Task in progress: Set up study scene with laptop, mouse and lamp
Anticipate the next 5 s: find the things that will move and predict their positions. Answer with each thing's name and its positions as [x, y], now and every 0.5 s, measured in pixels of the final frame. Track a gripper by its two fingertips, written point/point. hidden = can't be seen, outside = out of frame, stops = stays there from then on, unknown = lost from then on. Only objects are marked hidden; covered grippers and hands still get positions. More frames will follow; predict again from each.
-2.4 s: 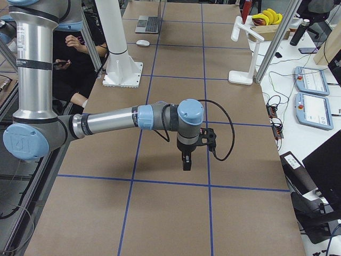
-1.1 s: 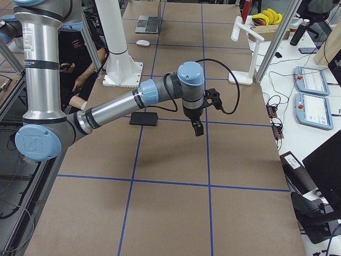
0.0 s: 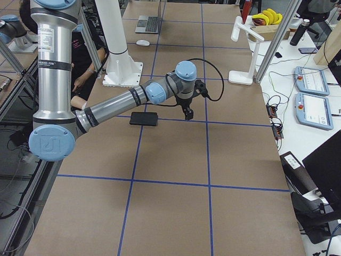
robot's left gripper: outside outside outside outside outside [164, 0]/outside [164, 2]/[157, 1] [164, 3]/[157, 2] [163, 3]/[156, 2] stops

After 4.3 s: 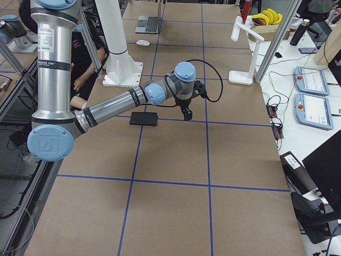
robot's left gripper: [162, 3]/[155, 2] [161, 4]/[154, 2] [161, 4]/[154, 3] [162, 4]/[155, 3] [165, 5]/[158, 4] [164, 7]/[159, 5] stops

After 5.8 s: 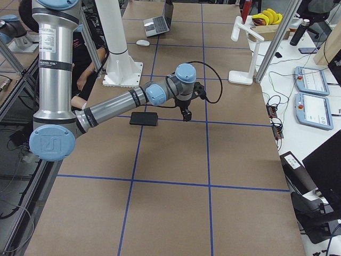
grey laptop: [159, 22] [171, 22] [178, 28] [185, 34] [191, 39] [194, 43] [198, 47] [199, 50] [200, 51] [200, 53] [200, 54]
robot's left gripper: [168, 3]/[167, 3] outside outside [195, 6]/[194, 6] [200, 14]/[200, 14] [208, 17]/[207, 17] [212, 22]/[211, 22] [211, 27]/[210, 27] [212, 29]/[211, 29] [214, 32]/[214, 32] [214, 34]/[213, 34]
robot's right gripper: [177, 107]/[185, 120] [178, 108]/[185, 121] [178, 109]/[185, 123] [178, 109]/[184, 123] [178, 111]/[183, 126] [180, 113]/[184, 128] [183, 112]/[187, 127] [184, 112]/[188, 126] [184, 111]/[188, 126] stops

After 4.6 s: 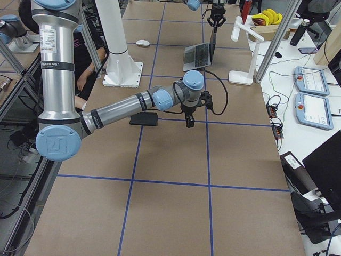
robot's left gripper: [214, 32]/[214, 32] [214, 34]/[213, 34] [214, 35]/[213, 35] [213, 39]/[213, 39] [218, 34]/[209, 35] [212, 24]/[201, 26] [196, 18]/[189, 21] [182, 20]/[179, 24] [175, 23]/[173, 27] stops
robot's right gripper: [184, 111]/[188, 126] [186, 109]/[190, 123] [187, 106]/[191, 121] [188, 106]/[192, 121] [188, 106]/[192, 120] [185, 103]/[188, 118] [170, 94]/[170, 107] [154, 101]/[154, 114] [147, 107]/[147, 120] [142, 111]/[142, 123] [139, 113]/[139, 125]

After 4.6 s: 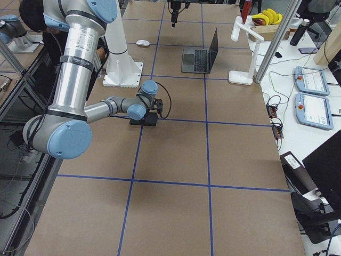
black mouse pad: [144, 119] [144, 119] [144, 119] [144, 119] [144, 118] [145, 117] [148, 114] [162, 102] [176, 90] [186, 80] [194, 70]
robot's left gripper: [175, 23]/[172, 27] [174, 23]/[172, 27] [174, 23]/[172, 27] [174, 23]/[172, 27] [174, 23]/[172, 27] [174, 22]/[171, 26] [173, 22]/[171, 26] [173, 21]/[172, 25] [170, 21]/[170, 25] [167, 22]/[167, 27] [161, 27]/[160, 32]
robot's right gripper: [141, 111]/[141, 123] [138, 113]/[138, 125] [136, 115]/[136, 125] [135, 115]/[135, 125] [134, 118]/[134, 125] [135, 121]/[135, 122] [139, 115]/[139, 116] [152, 106]/[152, 107] [171, 83]/[171, 84] [184, 71]/[184, 71] [192, 65]/[192, 65]

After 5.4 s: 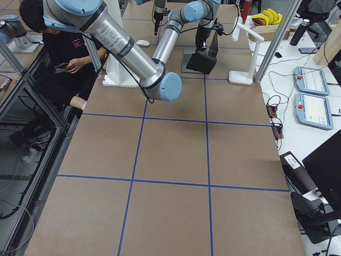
black mouse pad: [201, 63] [194, 78] [189, 89] stops
robot's left gripper: [156, 29]/[155, 35] [155, 30]/[153, 36] [153, 31]/[151, 37] [151, 32]/[149, 38] [149, 33]/[147, 39] [148, 36]/[146, 42] [147, 38]/[144, 43] [144, 39]/[141, 44] stops
robot's right gripper: [196, 57]/[197, 57] [193, 50]/[193, 51] [192, 49]/[194, 54] [194, 50]/[198, 59] [193, 53]/[199, 61] [193, 54]/[199, 62] [191, 53]/[198, 61] [191, 53]/[197, 61] stops

